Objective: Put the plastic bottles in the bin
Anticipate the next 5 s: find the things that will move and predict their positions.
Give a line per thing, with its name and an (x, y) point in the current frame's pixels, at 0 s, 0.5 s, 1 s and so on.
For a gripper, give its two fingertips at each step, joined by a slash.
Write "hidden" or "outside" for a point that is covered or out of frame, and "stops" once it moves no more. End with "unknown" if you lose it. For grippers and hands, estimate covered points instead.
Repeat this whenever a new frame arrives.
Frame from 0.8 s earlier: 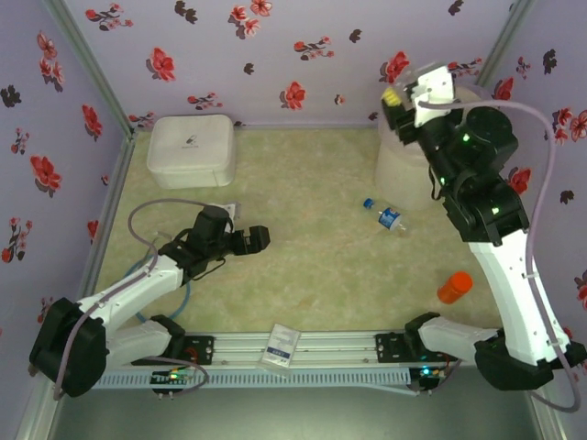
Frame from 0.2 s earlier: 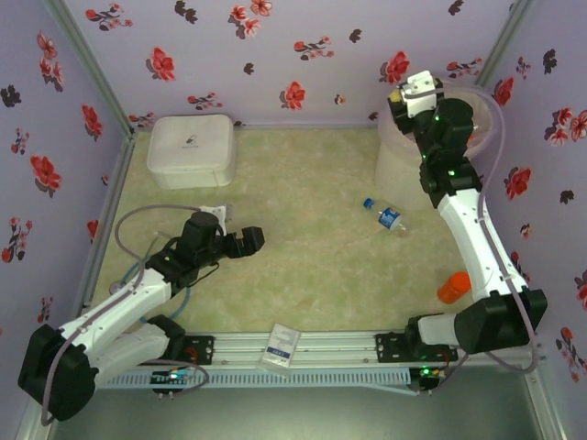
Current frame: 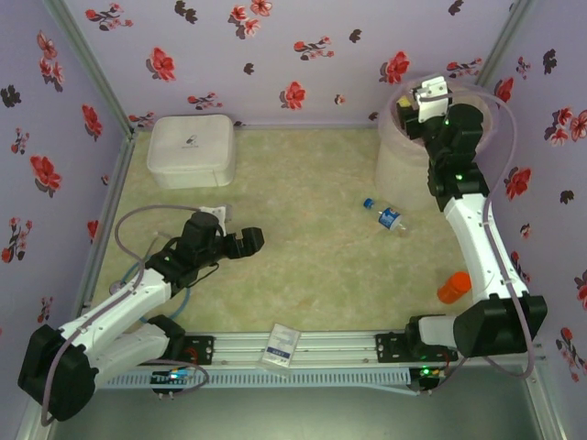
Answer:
clear plastic bottle: (429, 98) (425, 108) (429, 112) (437, 112) stops
robot's right gripper: (405, 98)/(429, 91) (394, 111)/(415, 105) (384, 115)/(404, 112) (386, 105)/(422, 101) (402, 98)/(425, 97) (399, 102)/(436, 99) (357, 162)/(392, 139) (373, 223)/(392, 195) (374, 223)/(391, 198) (377, 229)/(394, 208) (379, 228)/(389, 217)

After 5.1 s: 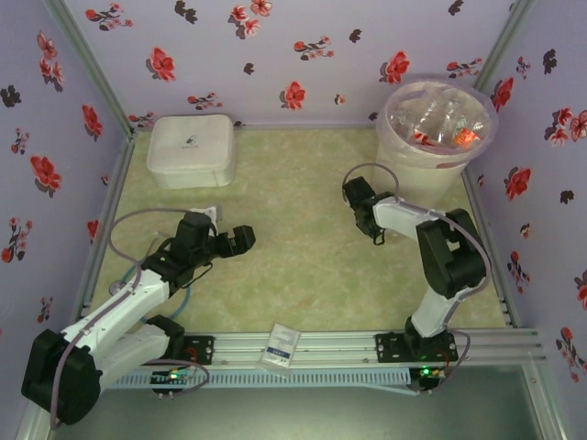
clear plastic bottle: (440, 112) (440, 112) (440, 112) hidden hidden (371, 108) (334, 120) stops
bottle with blue cap and label: (386, 218) (396, 163) (411, 117) (444, 108) (422, 112) (365, 127) (328, 137) (322, 152) stops
white bin with pink liner: (429, 143) (429, 143) (429, 143) (429, 144) (412, 148) (361, 148) (323, 159) stops
robot's left gripper: (224, 238)/(251, 232) (224, 237)/(251, 231) (226, 237)/(253, 231) (226, 235)/(252, 229) (237, 216)/(261, 209) (228, 201)/(254, 193) (206, 203)/(234, 195) (192, 199)/(222, 191) (157, 218)/(191, 209) (148, 217)/(182, 210) (156, 210)/(188, 205)
robot's right gripper: (379, 227)/(390, 216) (360, 204)/(373, 195) (407, 104)/(427, 99) (428, 104)/(445, 103) (400, 120)/(414, 119) (348, 138)/(360, 136) (316, 146)/(335, 137) (338, 116)/(369, 102) (394, 176)/(433, 176) (390, 219)/(423, 222) (393, 206)/(425, 211)

